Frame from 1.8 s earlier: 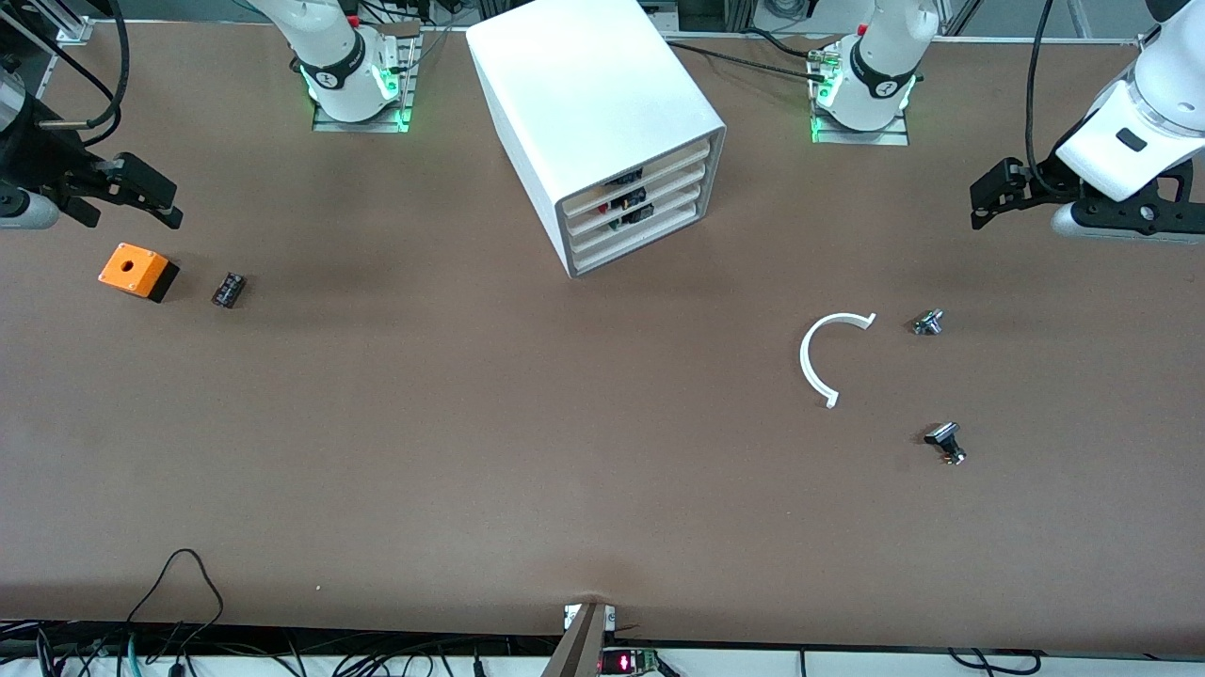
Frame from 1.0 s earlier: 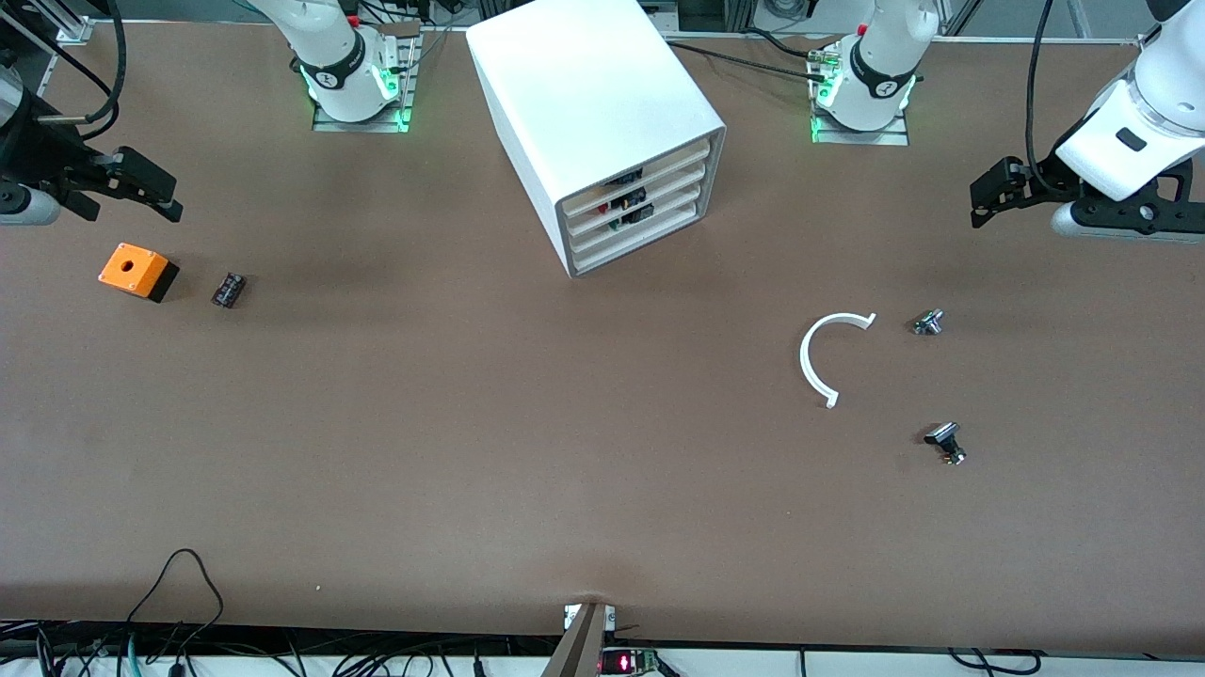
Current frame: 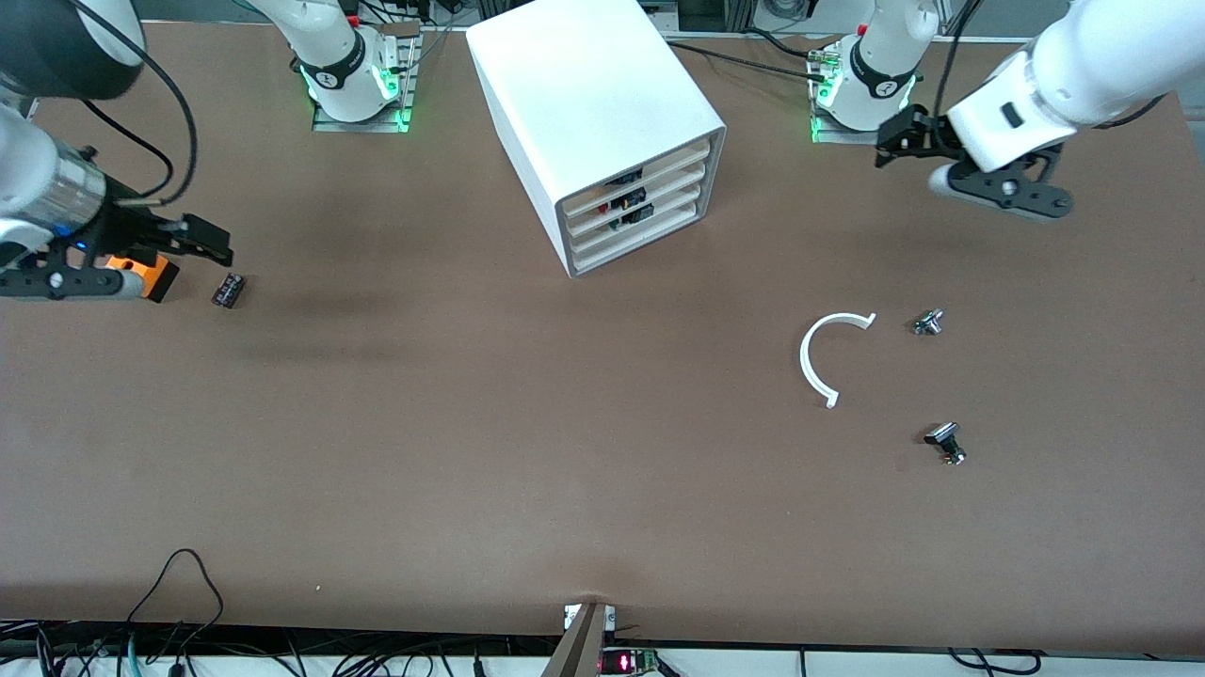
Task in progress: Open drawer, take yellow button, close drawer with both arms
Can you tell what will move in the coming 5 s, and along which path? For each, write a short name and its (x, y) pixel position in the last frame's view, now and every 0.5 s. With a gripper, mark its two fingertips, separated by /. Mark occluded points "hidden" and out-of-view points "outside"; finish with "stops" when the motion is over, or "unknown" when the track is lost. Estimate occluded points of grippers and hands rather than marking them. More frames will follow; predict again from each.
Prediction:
white drawer: (602, 111) (602, 111) (602, 111) (602, 111) (602, 111) (602, 111) (605, 116) (635, 180) (642, 192) (648, 204) (650, 207)
yellow button with black body: (619, 181) (619, 181) (619, 181) (619, 181) (619, 181) (619, 181) (622, 183) (652, 242) (658, 254) (665, 266) (666, 269)
robot's left gripper: (875, 160)/(941, 178) (799, 131)/(845, 163) (744, 175)/(758, 213) (699, 198)/(705, 229) (678, 186)/(679, 206) (659, 163)/(660, 179) (658, 170)/(658, 175) (697, 241)/(697, 246) (711, 258)/(710, 278) (746, 253)/(750, 285) (767, 264)/(800, 291)
robot's right gripper: (159, 260)/(228, 261) (229, 287)/(291, 295) (256, 296)/(317, 308) (276, 309)/(335, 321) (313, 307)/(369, 326) (358, 285)/(406, 322) (417, 289)/(453, 338) (496, 290)/(524, 343) (576, 274)/(600, 326) (644, 256)/(666, 304) (659, 247)/(680, 293)

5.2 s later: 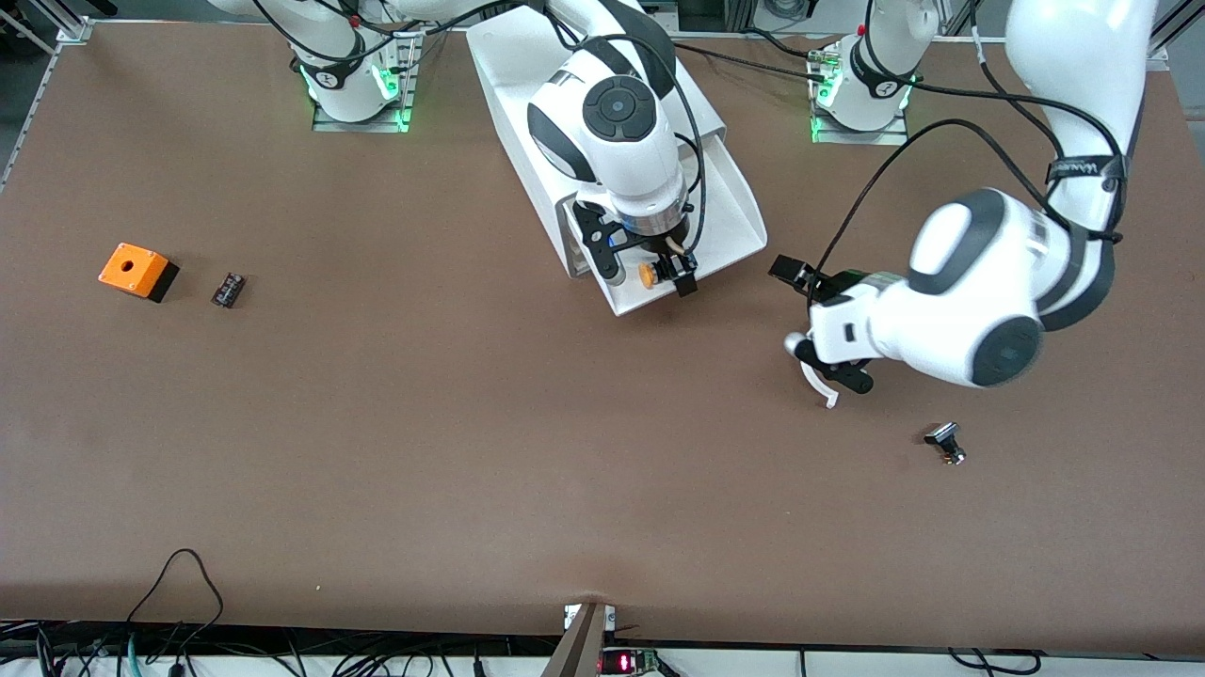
white drawer: (650, 207) (650, 207) (650, 207) (650, 207) (650, 207) (637, 186) (619, 147) (610, 128) (606, 118) stops
yellow button with black body: (666, 269) (665, 270) (637, 280) (557, 305) (426, 359) (339, 404) (321, 398) stops
robot's left gripper: (773, 269)/(817, 297) (813, 314)/(870, 344) (825, 344)/(886, 362) (778, 354)/(836, 347) (685, 325)/(738, 311) (654, 286)/(705, 269) (634, 251)/(685, 235) (625, 232)/(675, 215) (623, 221)/(671, 204) (612, 209)/(661, 192) (617, 210)/(666, 193)
robot's right gripper: (663, 247)/(682, 289) (672, 256)/(682, 277) (659, 256)/(669, 277) (572, 279)/(590, 299) (420, 334)/(445, 346) (325, 387)/(351, 390) (302, 394)/(325, 394) (303, 379)/(330, 380) (271, 374)/(324, 374) (223, 346)/(285, 340) (165, 297)/(237, 290)

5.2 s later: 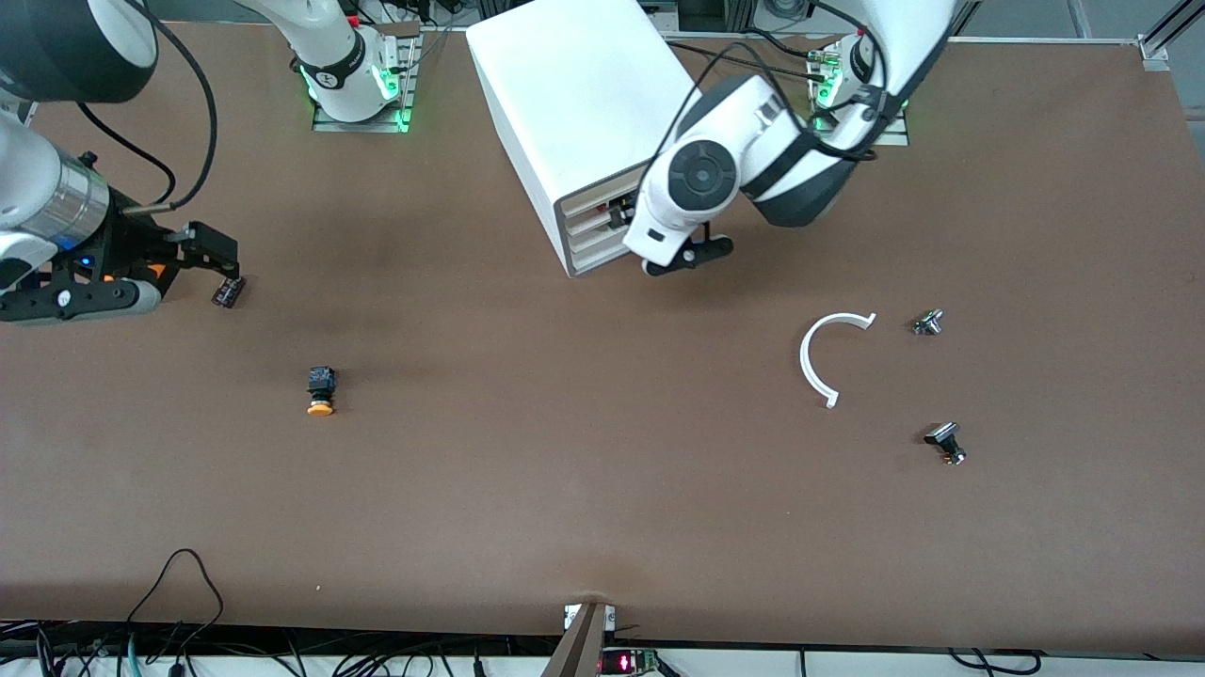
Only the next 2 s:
robot's left gripper: (631, 218)/(684, 202) (725, 241)/(789, 236) (817, 222)/(890, 225) (925, 210)/(999, 222) (963, 239)/(1035, 240)
robot's right gripper: (156, 279)/(232, 271) (125, 243)/(200, 248) (110, 200)/(188, 207) (95, 193)/(169, 205) (99, 193)/(173, 203)

